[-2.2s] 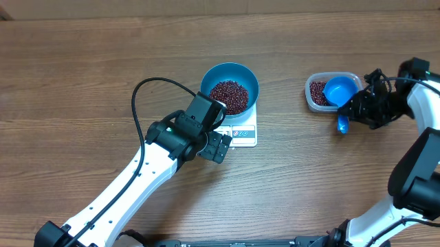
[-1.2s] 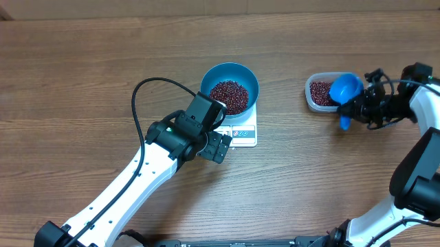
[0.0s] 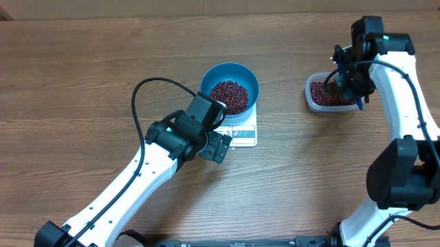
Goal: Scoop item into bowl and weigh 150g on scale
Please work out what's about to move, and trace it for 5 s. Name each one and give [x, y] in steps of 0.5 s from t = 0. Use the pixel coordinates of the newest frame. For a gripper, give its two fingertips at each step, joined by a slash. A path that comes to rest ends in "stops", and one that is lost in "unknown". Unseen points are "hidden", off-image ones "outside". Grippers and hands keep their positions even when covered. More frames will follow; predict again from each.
blue measuring scoop: [349, 75] [346, 82] [340, 89] [337, 91] [333, 93] [332, 93] [332, 94] [333, 95] [335, 95] [335, 94] [335, 82]
robot's right gripper: [352, 95]/[352, 95] [353, 99]/[353, 99] [351, 108]/[351, 108] [345, 110]/[345, 110] [344, 109]/[344, 109] [348, 108]/[348, 108] [335, 114]/[335, 114] [329, 117]/[329, 117] [334, 115]/[334, 115] [335, 113]/[335, 113] [337, 101]/[337, 101]

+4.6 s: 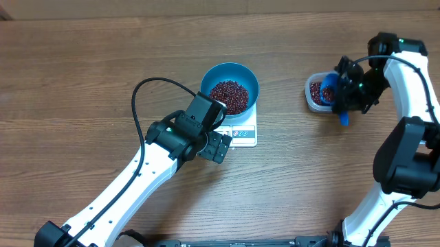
blue measuring scoop: [335, 93] [335, 80] [283, 63] [256, 62] [249, 68] [246, 68] [266, 65] [314, 70] [337, 84] [336, 92] [337, 97]
robot's right gripper: [335, 109]/[335, 109] [334, 99]/[334, 99] [285, 78]/[285, 78] [258, 83]/[258, 83] [262, 78]/[262, 78] [258, 83]/[258, 83] [261, 85]/[261, 85] [328, 85]/[328, 85] [333, 100]/[333, 100] [327, 99]/[340, 103] [368, 77]/[397, 96]

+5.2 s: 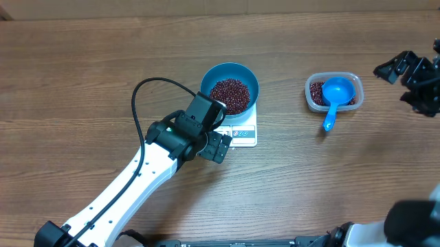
robot's right gripper: [376, 72]/[402, 95] [362, 101]/[369, 129] [328, 118]/[325, 141] [336, 107]/[332, 119] [338, 103]/[334, 113] [337, 106]/[335, 114] [336, 105]/[335, 108] [332, 102]/[332, 107] [331, 103]/[331, 103] [334, 107]/[334, 107] [343, 99]/[343, 99]

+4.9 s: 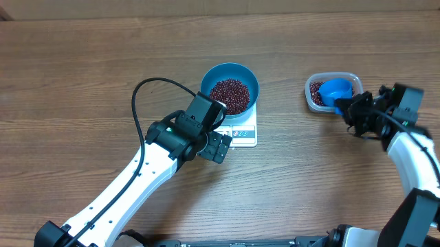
blue measuring scoop: [337, 95] [341, 87] [344, 79] [343, 67] [339, 63] [333, 77] [329, 87] [330, 92] [332, 93] stops
robot's right gripper: [338, 102]/[338, 102] [339, 97]/[339, 97] [348, 87]/[348, 87] [348, 84]/[348, 84] [345, 81]/[345, 81] [347, 92]/[347, 92] [342, 98]/[342, 98] [325, 102]/[325, 102] [324, 100]/[324, 100] [328, 98]/[328, 98] [340, 96]/[340, 96]

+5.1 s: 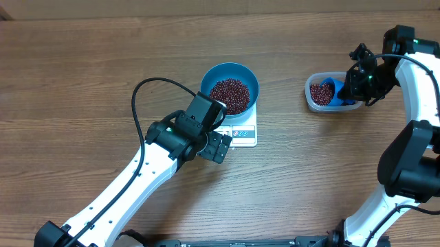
blue measuring scoop: [335, 92] [339, 91] [346, 88] [349, 86] [353, 84] [336, 75] [290, 56] [251, 56] [243, 62] [242, 65] [237, 69]
robot's right gripper: [340, 96]/[340, 96] [342, 95]/[342, 95] [349, 92]/[349, 92] [349, 93]/[349, 93] [360, 90]/[360, 90] [368, 82]/[368, 82] [319, 59]/[319, 59] [261, 57]/[261, 57] [256, 64]/[256, 64] [248, 68]/[248, 68] [247, 69]/[247, 69]

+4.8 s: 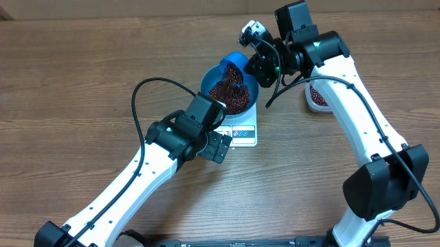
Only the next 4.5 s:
robot's right gripper: [248, 69]/[248, 69] [246, 69]/[246, 69] [245, 69]/[245, 69] [245, 69]/[245, 69] [256, 61]/[256, 61] [256, 60]/[256, 60] [257, 62]/[257, 62] [253, 66]/[253, 66] stops

